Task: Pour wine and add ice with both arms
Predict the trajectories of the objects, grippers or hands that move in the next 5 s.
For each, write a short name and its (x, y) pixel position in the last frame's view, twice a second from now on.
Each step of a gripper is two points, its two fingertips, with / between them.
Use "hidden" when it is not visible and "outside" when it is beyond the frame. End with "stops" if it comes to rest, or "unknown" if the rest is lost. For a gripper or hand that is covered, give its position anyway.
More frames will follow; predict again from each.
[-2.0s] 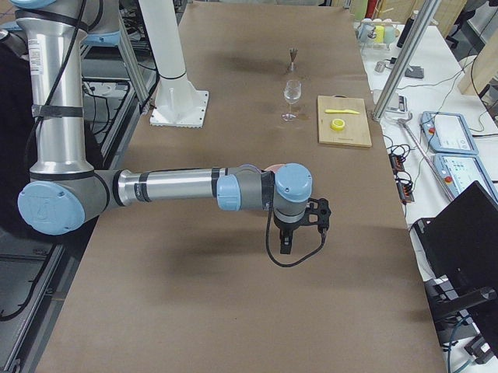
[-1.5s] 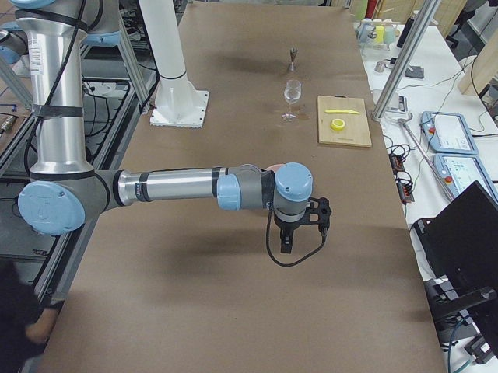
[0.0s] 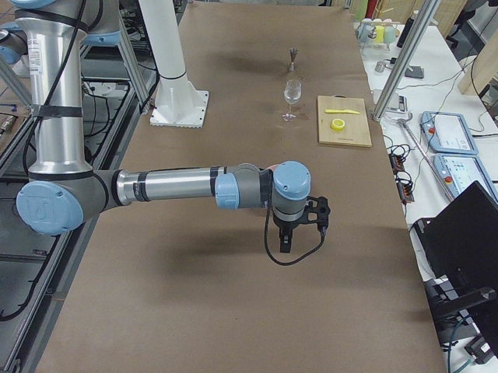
robot's left gripper: outside outside outside outside outside outside (276, 11)/(279, 19) (271, 35)/(275, 44) (272, 46)/(278, 55) (275, 51)/(282, 59) (278, 52)/(286, 60)

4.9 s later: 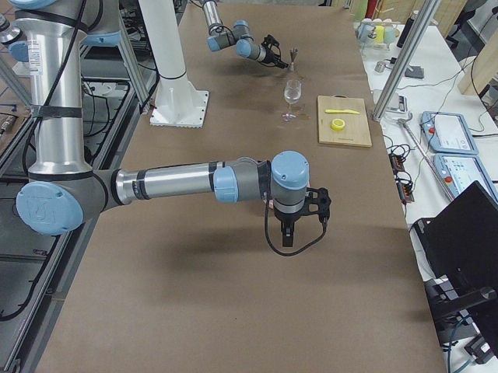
steel jigger: (293, 60) (293, 60) (293, 60) (293, 60) (293, 60) (293, 59) (294, 50) (294, 41) (288, 50) (284, 57) (283, 60)
robot's left gripper: (277, 52)/(285, 61) (280, 51)/(288, 59) (283, 49)/(291, 58) (285, 50)/(294, 59) (288, 51)/(296, 59) (293, 52)/(295, 54) (296, 43)/(298, 45) (296, 37)/(297, 40) (288, 51)/(288, 53) (286, 57)/(285, 60) (280, 61)/(279, 64)

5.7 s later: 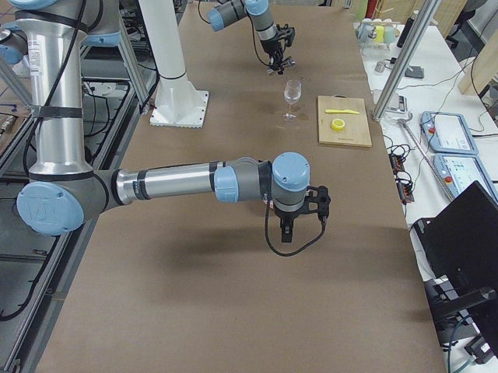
steel jigger: (282, 66) (280, 65) (279, 64) (278, 62) (277, 61) (276, 59) (277, 59) (280, 52) (284, 38) (286, 33) (288, 30)
robot's left gripper: (279, 68)/(278, 71) (280, 67)/(279, 70) (276, 66)/(275, 69) (274, 61)/(273, 65) (271, 56)/(270, 60) (270, 55)/(269, 59) (272, 57)/(271, 61) (277, 57)/(276, 61) (282, 38)/(281, 42) (285, 30)/(285, 33) (290, 23)/(291, 26)
robot's right gripper: (287, 209)/(286, 236) (286, 209)/(286, 236) (287, 209)/(286, 236) (286, 210)/(286, 237) (286, 211)/(286, 238) (286, 212)/(285, 239) (285, 214)/(284, 241) (285, 214)/(285, 241) (287, 212)/(286, 240) (288, 210)/(287, 238) (289, 191)/(289, 217)

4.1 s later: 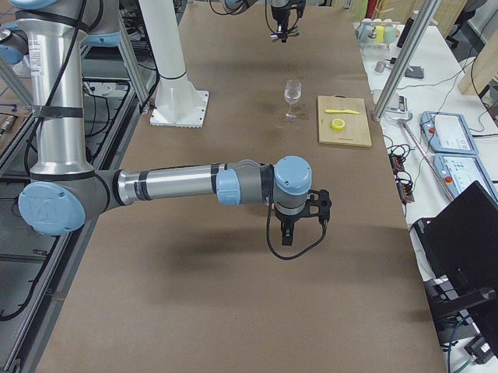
steel jigger: (285, 35) (286, 32) (288, 30) (285, 36) (280, 47) (276, 53) (273, 60) (272, 62) stops
robot's left gripper: (282, 35)/(281, 39) (286, 29)/(286, 32) (290, 24)/(291, 26) (286, 33)/(287, 35) (281, 44)/(283, 45) (279, 49)/(281, 50) (275, 56)/(276, 58) (274, 57)/(276, 60) (273, 55)/(276, 61) (266, 52)/(270, 60) (251, 40)/(254, 50)
robot's right gripper: (287, 212)/(287, 239) (288, 210)/(288, 237) (289, 185)/(290, 210) (288, 158)/(288, 179) (287, 150)/(287, 170) stops

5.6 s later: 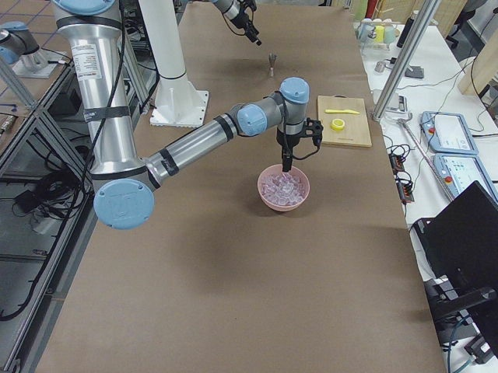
clear ice cube: (286, 189) (286, 189) (286, 189) (286, 189) (286, 189) (286, 189) (286, 189) (288, 184) (291, 178) (294, 151) (298, 119)
robot's left gripper: (258, 27)/(261, 37) (278, 3)/(280, 14) outside outside outside outside outside outside outside outside outside
robot's right gripper: (285, 153)/(286, 172) (284, 164)/(288, 182) (286, 174)/(296, 189) (284, 176)/(296, 190) (281, 177)/(294, 191) (282, 182)/(294, 195) (284, 186)/(291, 194) (283, 190)/(286, 194) (289, 179)/(292, 183) (299, 146)/(302, 150) (306, 103)/(307, 108)

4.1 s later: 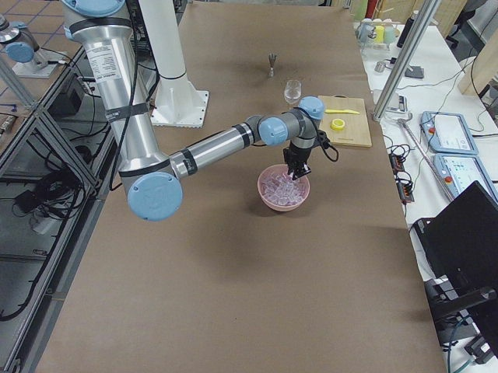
clear ice cube: (291, 177) (295, 145) (298, 113) (300, 88) (295, 82) (292, 83) (292, 90) (293, 97) stops
robot's right gripper: (290, 176)/(294, 180) (302, 136)/(305, 141) (306, 98)/(307, 103) (301, 80)/(301, 85) (297, 75)/(297, 80) (292, 76)/(292, 82) (292, 70)/(293, 85) (300, 81)/(302, 100) (314, 133)/(319, 155) (318, 194)/(324, 219) (296, 226)/(300, 253)

